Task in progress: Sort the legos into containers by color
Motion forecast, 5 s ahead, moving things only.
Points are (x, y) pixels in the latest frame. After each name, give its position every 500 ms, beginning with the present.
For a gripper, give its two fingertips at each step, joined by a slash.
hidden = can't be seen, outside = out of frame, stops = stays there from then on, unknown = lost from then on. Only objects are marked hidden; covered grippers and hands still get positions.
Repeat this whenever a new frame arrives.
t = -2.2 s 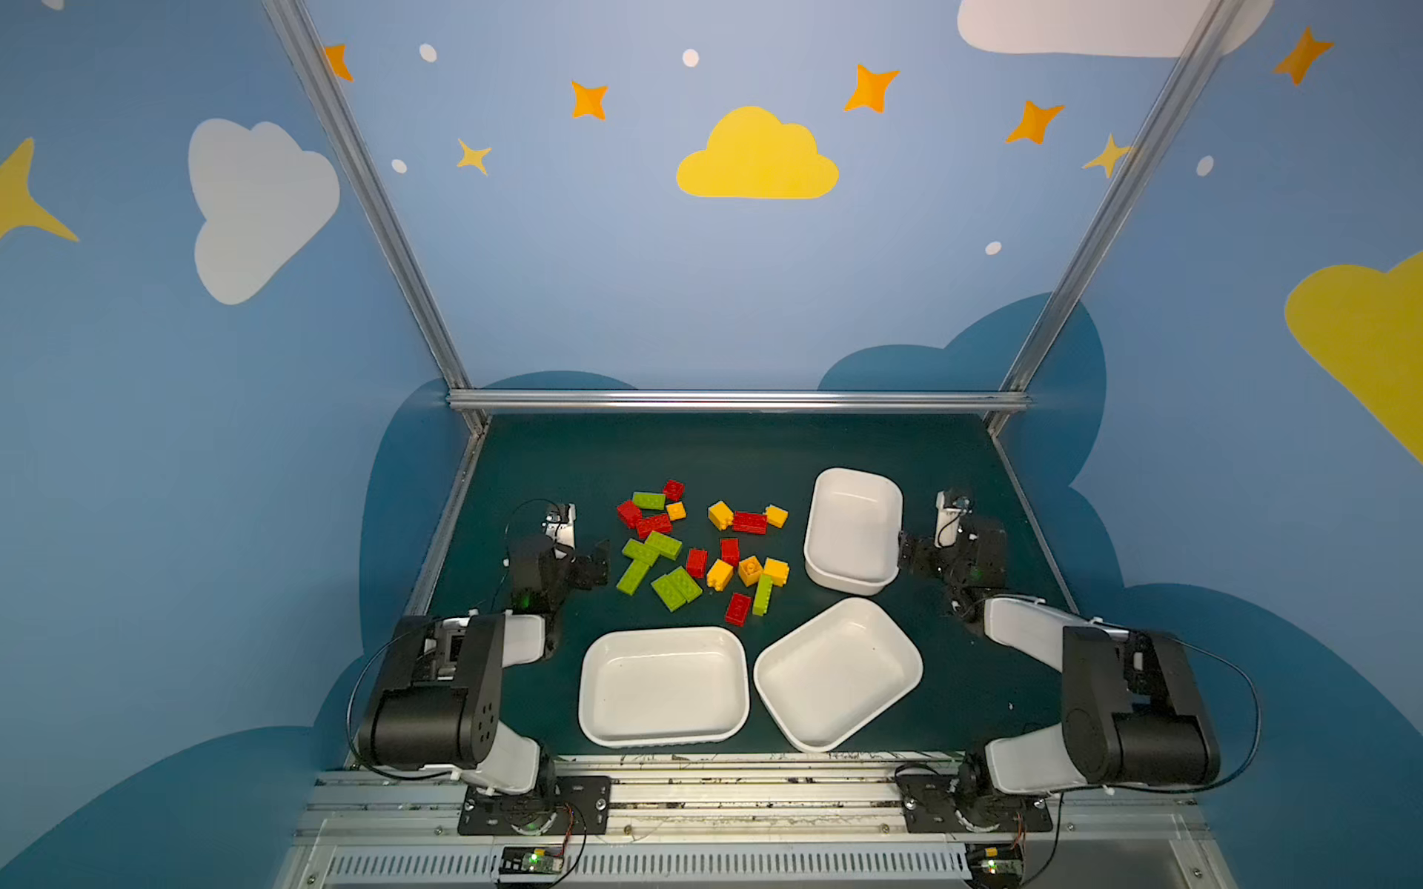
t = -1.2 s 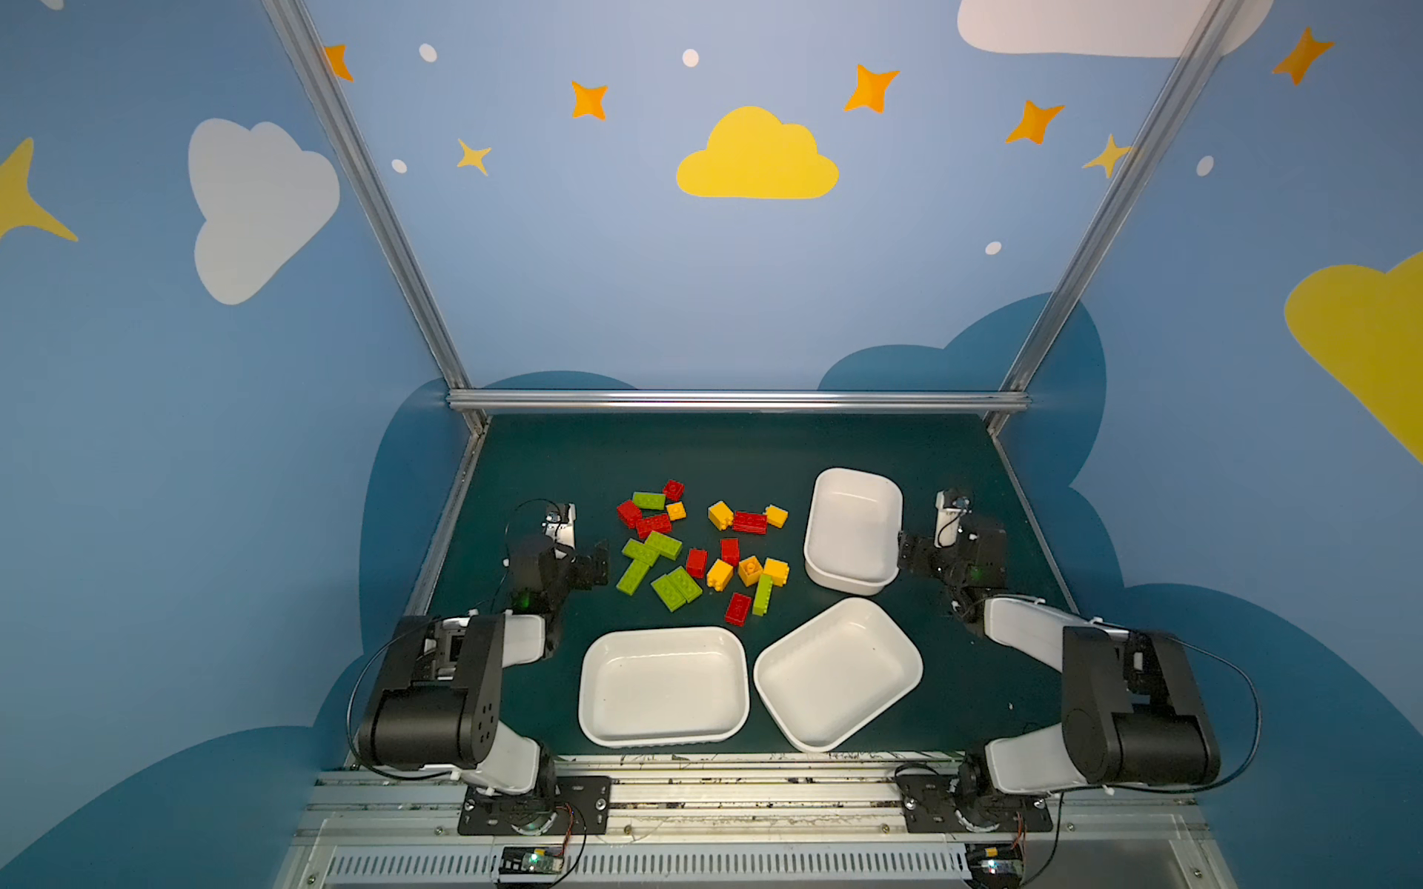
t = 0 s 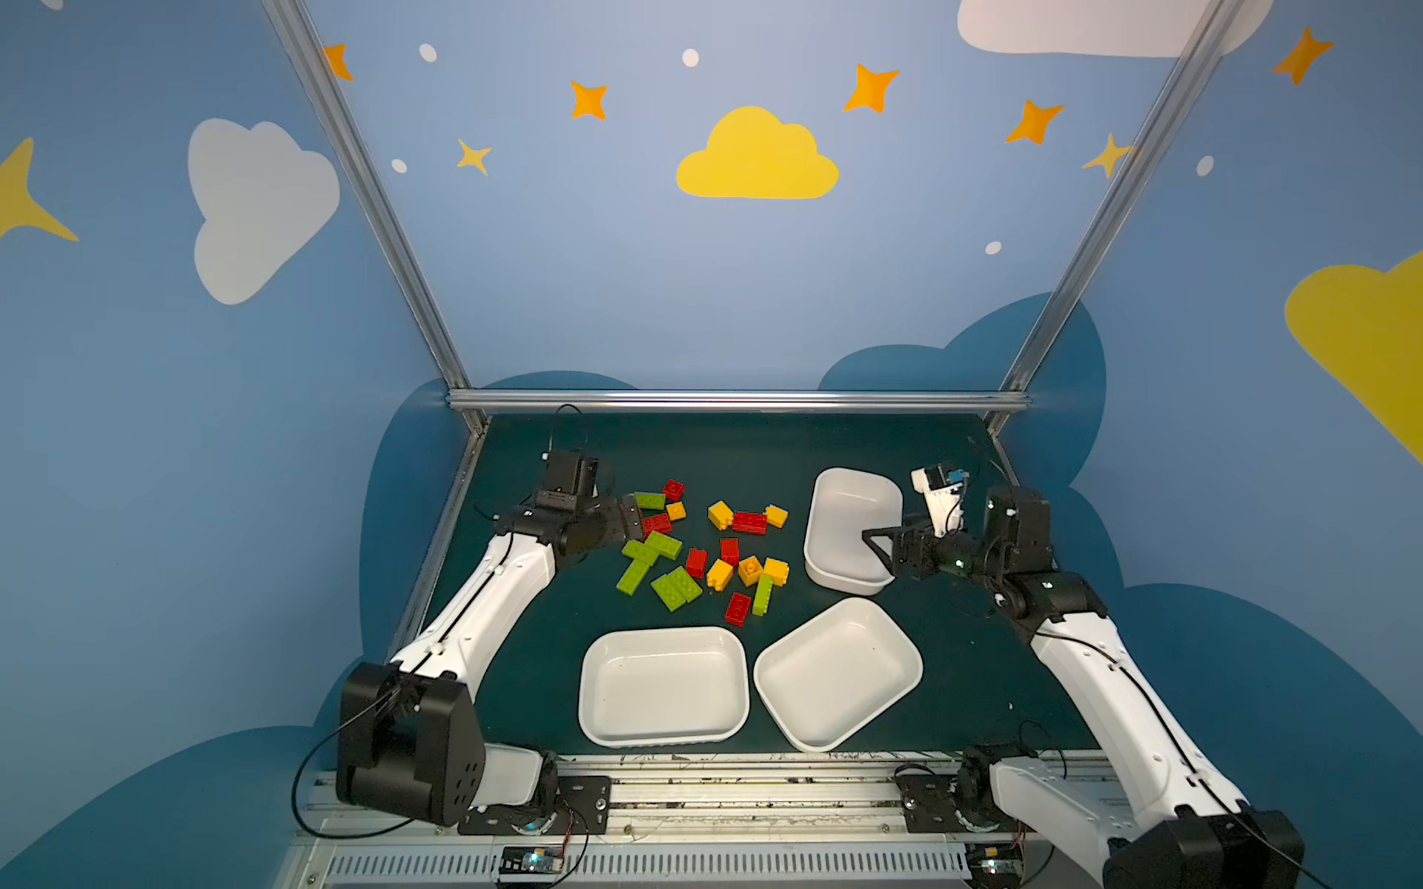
short red lego brick: (629, 513) hidden (631, 518) hidden hidden hidden hidden (626, 679) stops
robot's left gripper: (581, 531)/(634, 516) (599, 533)/(641, 518) (602, 519)/(634, 504) (610, 523)/(632, 513) (609, 522)/(623, 517) (609, 516)/(624, 512) (614, 614)/(632, 610) (615, 679)/(635, 674) (605, 657)/(643, 651) (613, 556)/(654, 548) (623, 518)/(658, 499)
robot's right gripper: (865, 534)/(902, 521) (812, 572)/(840, 549) (802, 579)/(831, 556) (803, 581)/(834, 557) (802, 582)/(832, 559) (801, 575)/(831, 552) (802, 567)/(830, 543) (802, 570)/(828, 546) (808, 570)/(834, 547) (810, 561)/(836, 541) (812, 557)/(838, 539)

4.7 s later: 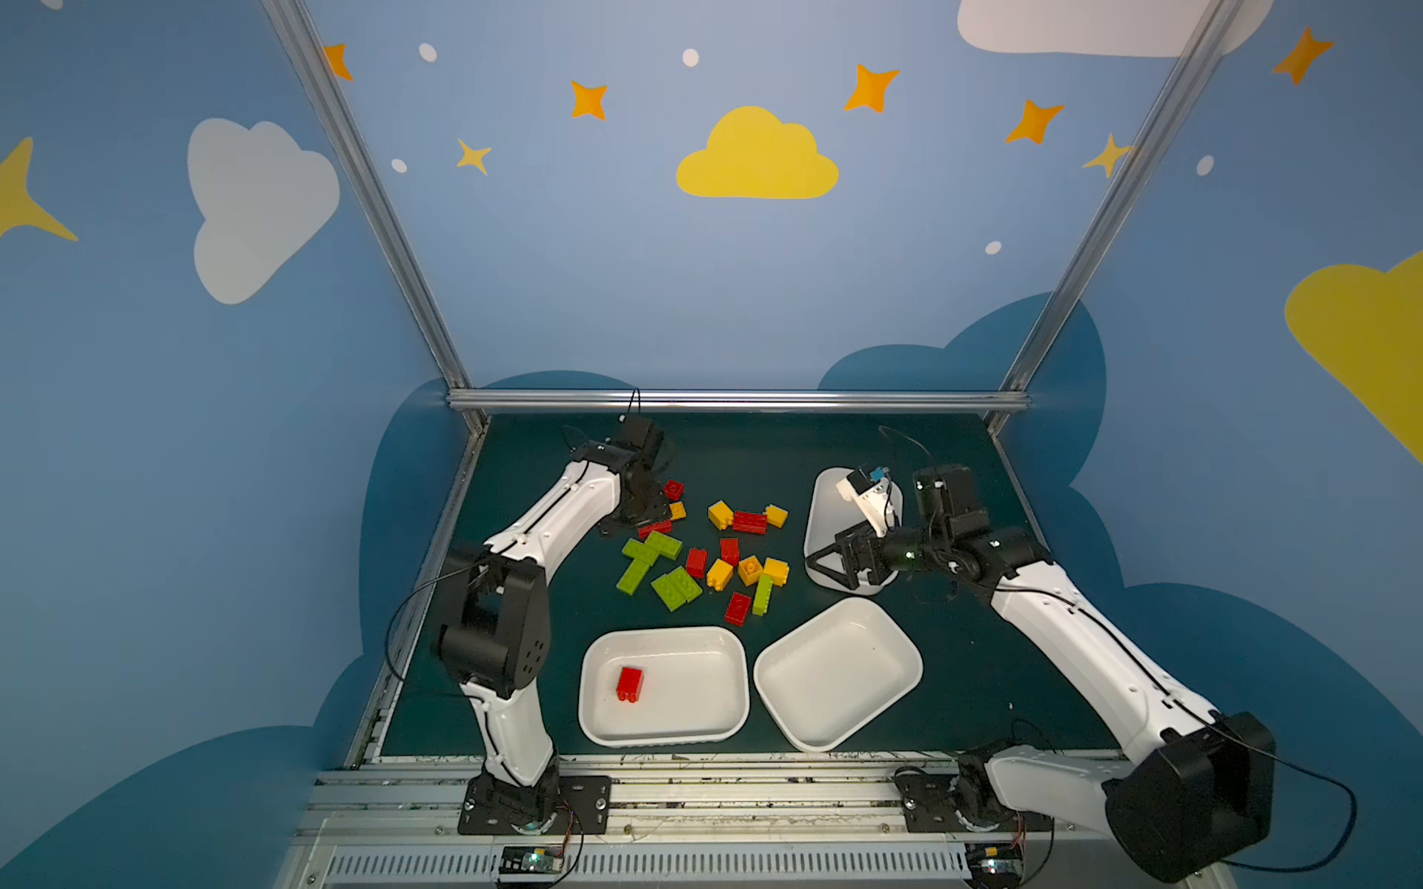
green lego brick: hidden (649, 500) (649, 500) (649, 500) (653, 502) (654, 502) (666, 512) (703, 560) (785, 649) (780, 689) (792, 685)
robot's left gripper: (615, 528)/(654, 515) (626, 515)/(657, 493) (627, 503)/(651, 482) (633, 508)/(651, 488) (638, 509)/(652, 494) (640, 506)/(649, 497) (629, 480)/(641, 474) (695, 547)/(711, 545) (782, 632)/(798, 636) (776, 669)/(800, 679) (745, 625)/(789, 640)
robot's right gripper: (810, 560)/(836, 540) (812, 557)/(838, 539) (814, 555)/(839, 539) (815, 555)/(839, 542) (817, 554)/(840, 543) (817, 554)/(839, 544) (817, 543)/(838, 532) (833, 541)/(855, 529) (859, 544)/(884, 538) stops

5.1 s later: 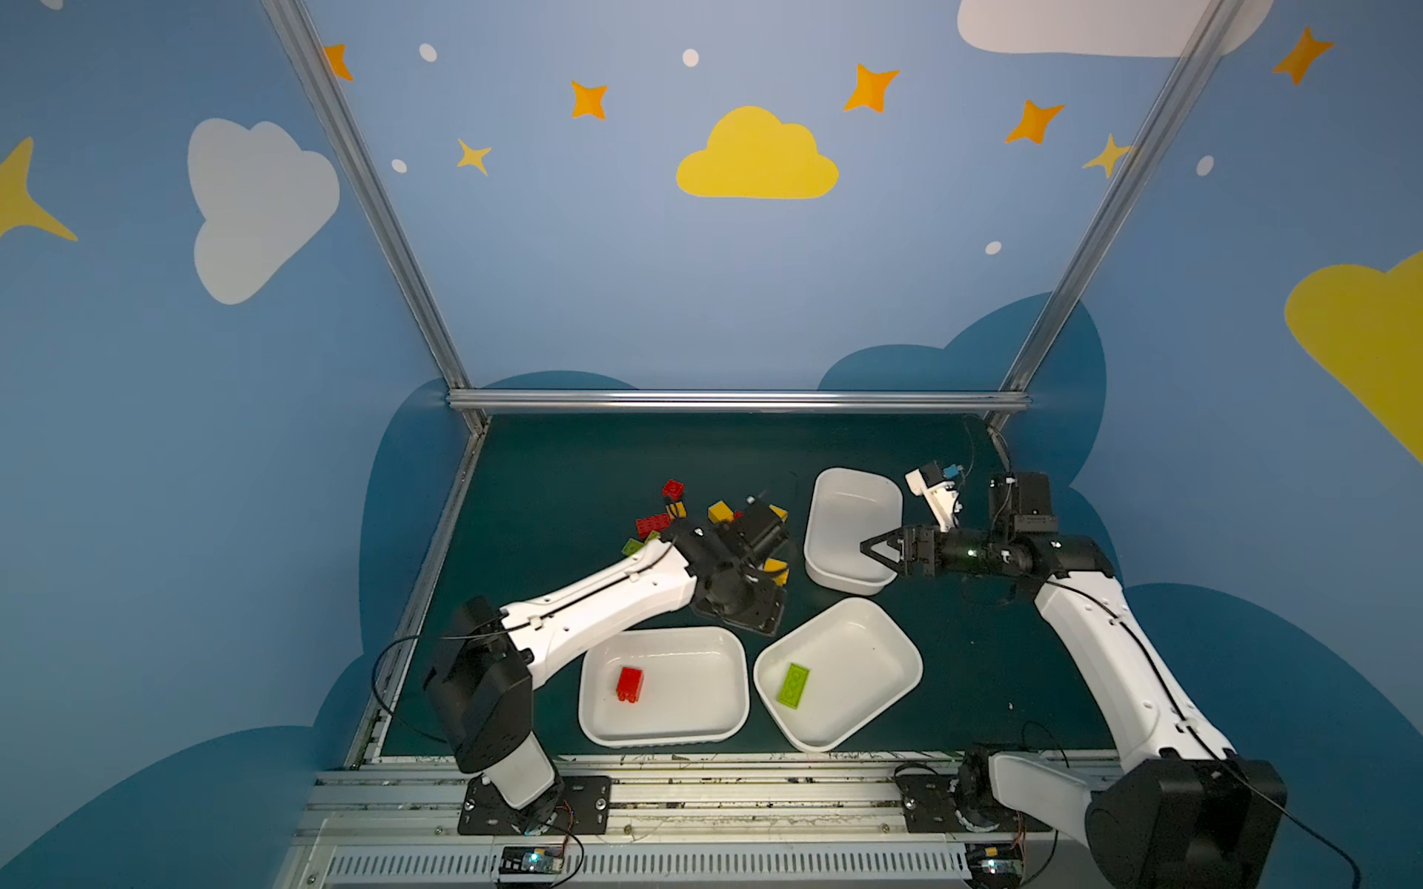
long red lego brick: (654, 525) (654, 525) (654, 525) (652, 525) (649, 525) (646, 519) (653, 535) (680, 608) (669, 667) (655, 686) (646, 681)
robot's left gripper: (730, 608)/(775, 621) (645, 514)/(684, 526) (642, 507)/(671, 528) (645, 503)/(666, 522) (640, 512)/(658, 527) (643, 515)/(654, 523) (641, 490)/(653, 497) (673, 572)/(689, 578) (665, 678)/(683, 681) (639, 676)/(660, 678) (629, 643)/(664, 644)

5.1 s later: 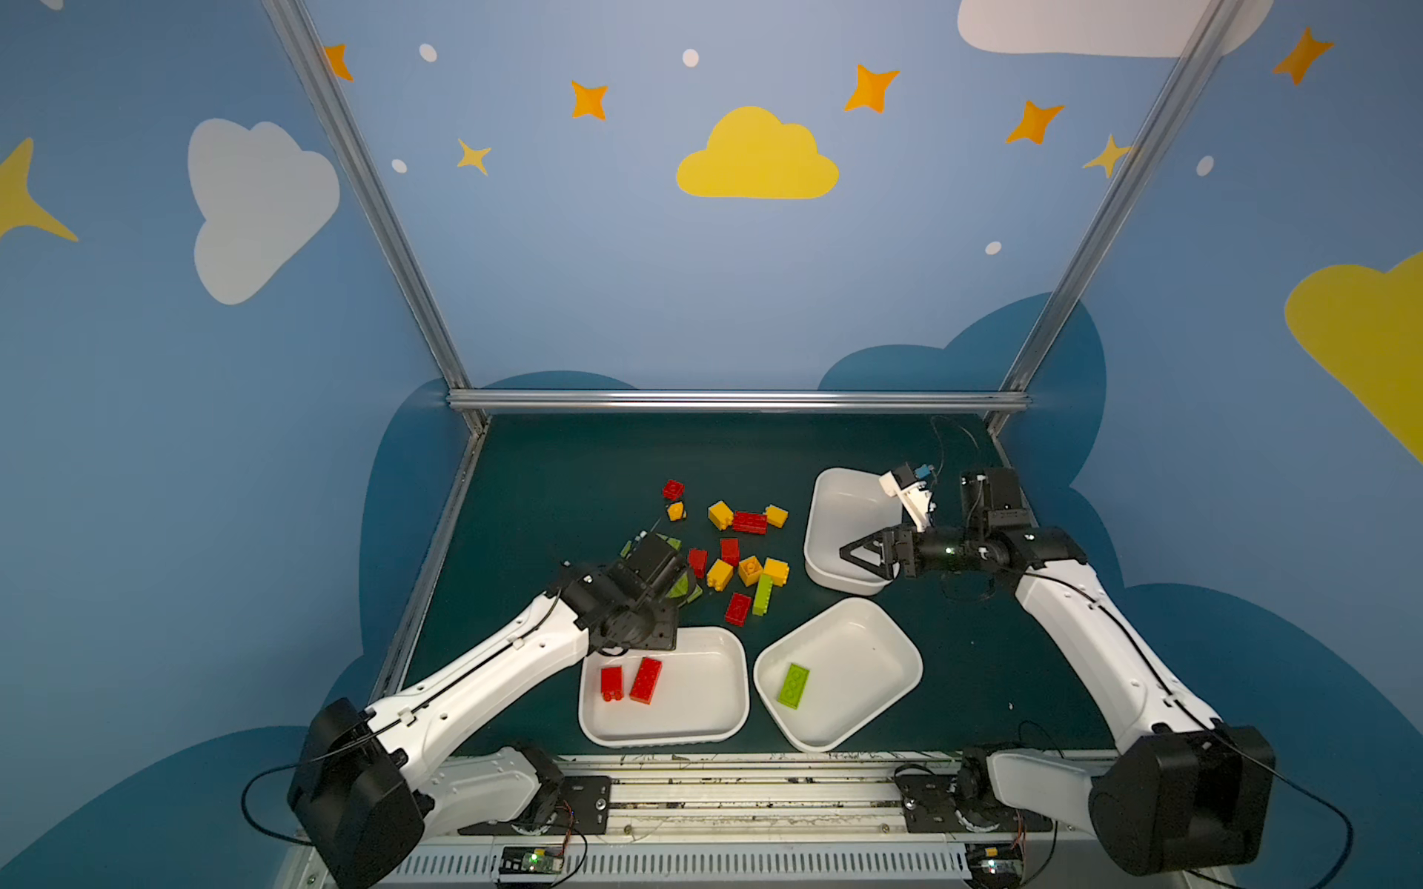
green lego brick: hidden (633, 577) (631, 580) (638, 577) (684, 574) (779, 642) (822, 688) (821, 701) (821, 715) stops
robot's left gripper: (629, 625)/(667, 627) (616, 570)/(653, 576) (617, 573)/(646, 582) (625, 572)/(637, 577) (675, 555)/(690, 559) (792, 637)/(807, 645) (819, 685)/(834, 696) (797, 679)/(825, 701) (696, 572)/(735, 582) (633, 575)/(671, 563) (634, 579)/(670, 563)

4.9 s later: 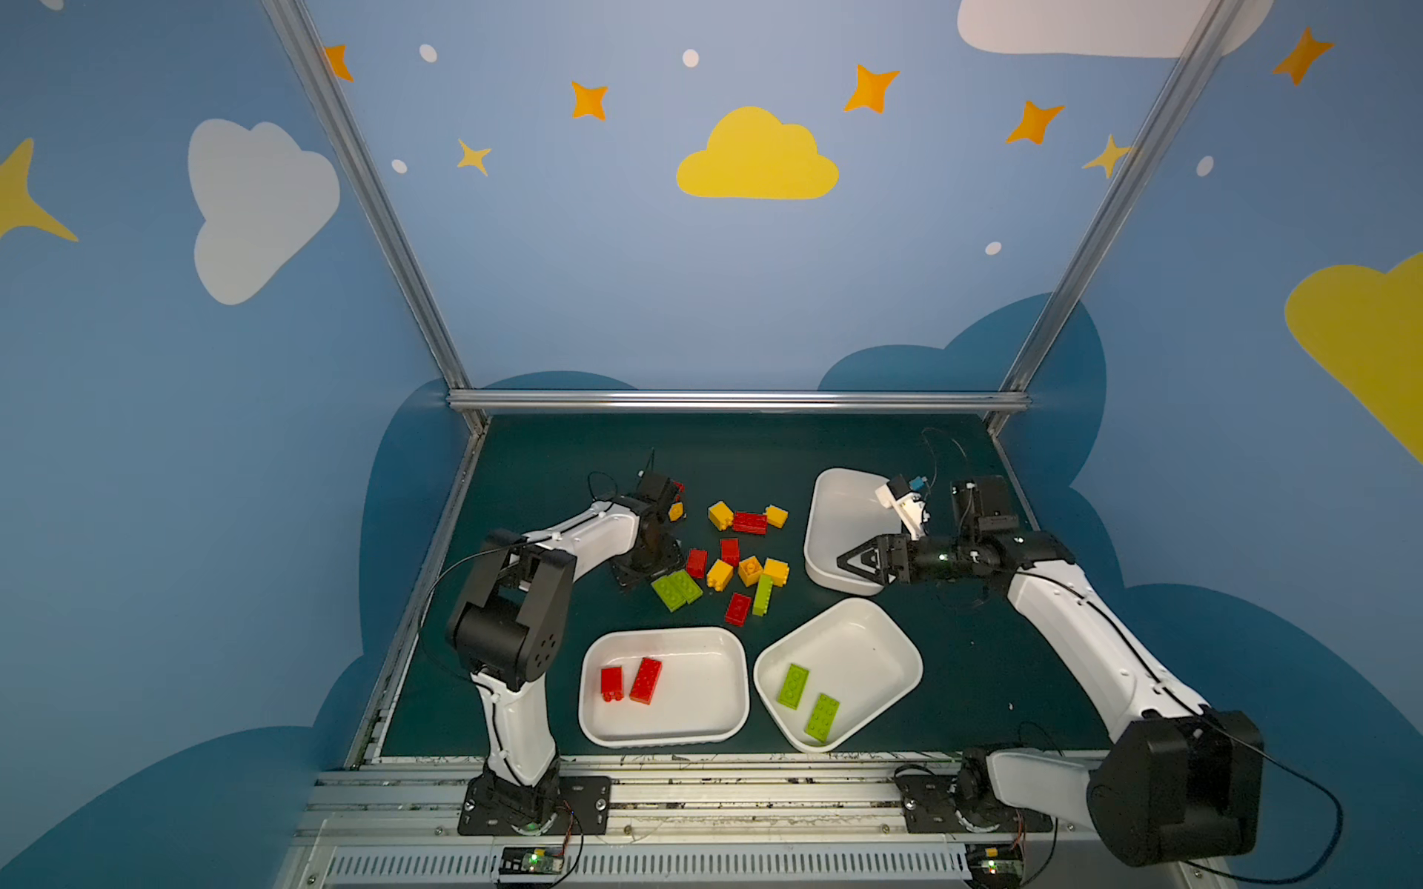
green lego brick: hidden (643, 553) (642, 552) (641, 550) (668, 543) (777, 631) (793, 685) stops
robot's left gripper: (633, 582)/(670, 567) (631, 565)/(667, 550) (626, 558)/(654, 546) (631, 554)/(644, 549) (658, 533)/(674, 532) (778, 620)/(792, 629) (810, 681)/(824, 693) (784, 652)/(819, 677) (675, 546)/(717, 546) (647, 544)/(680, 516) (640, 548)/(661, 516)

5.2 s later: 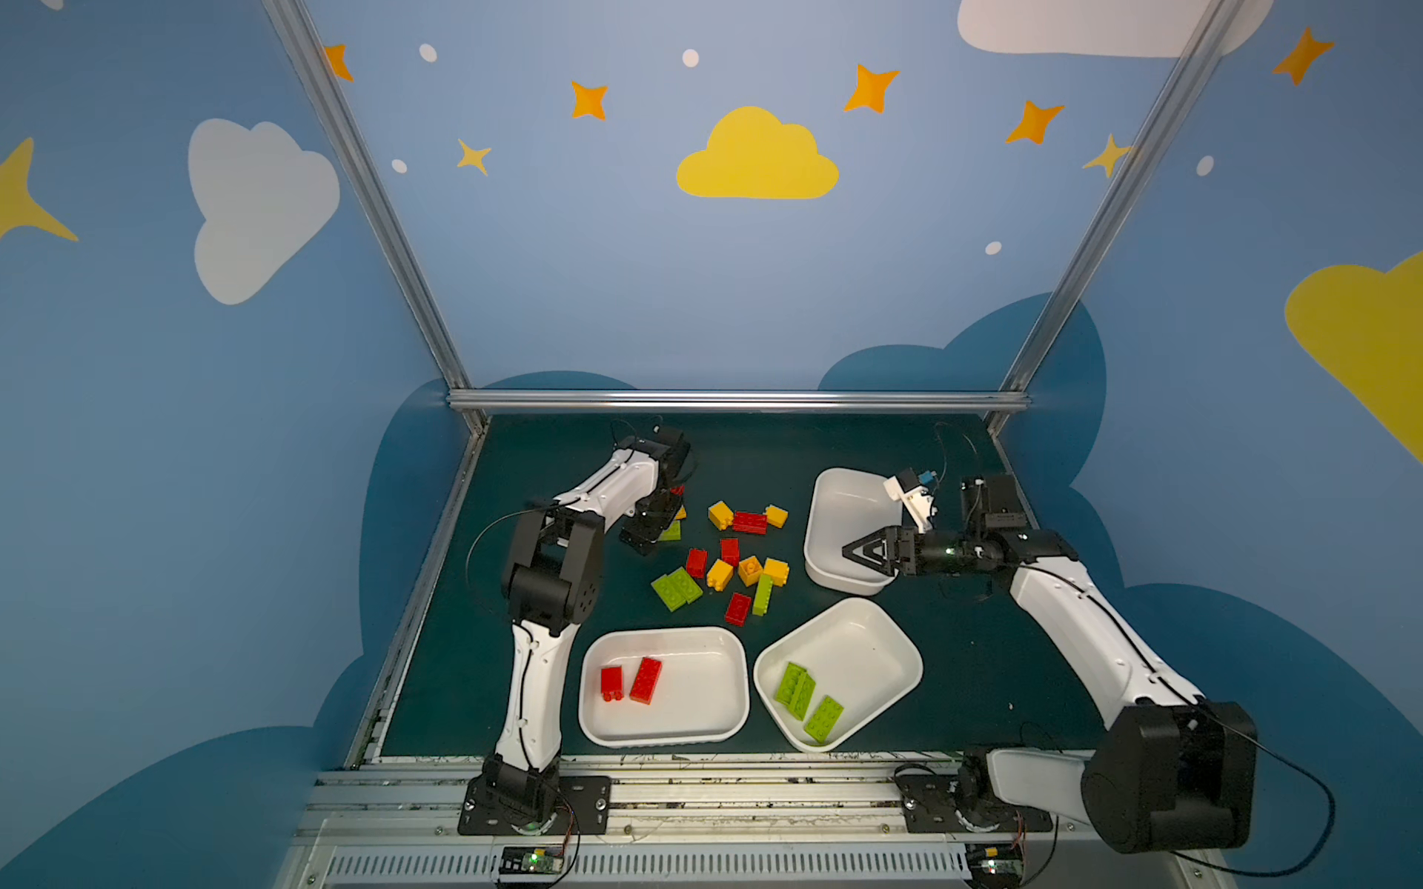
green lego brick: (663, 531) (665, 536) (665, 540) (680, 516) (758, 611) (800, 673) (808, 663) (815, 655) stops
robot's left gripper: (641, 552)/(659, 521) (648, 548)/(660, 528) (653, 546)/(661, 535) (671, 511)/(685, 506) (760, 599)/(775, 606) (804, 659)/(817, 671) (820, 641)/(829, 656) (810, 621)/(834, 656) (697, 567)/(737, 578) (655, 604)/(690, 598) (661, 621)/(696, 615)

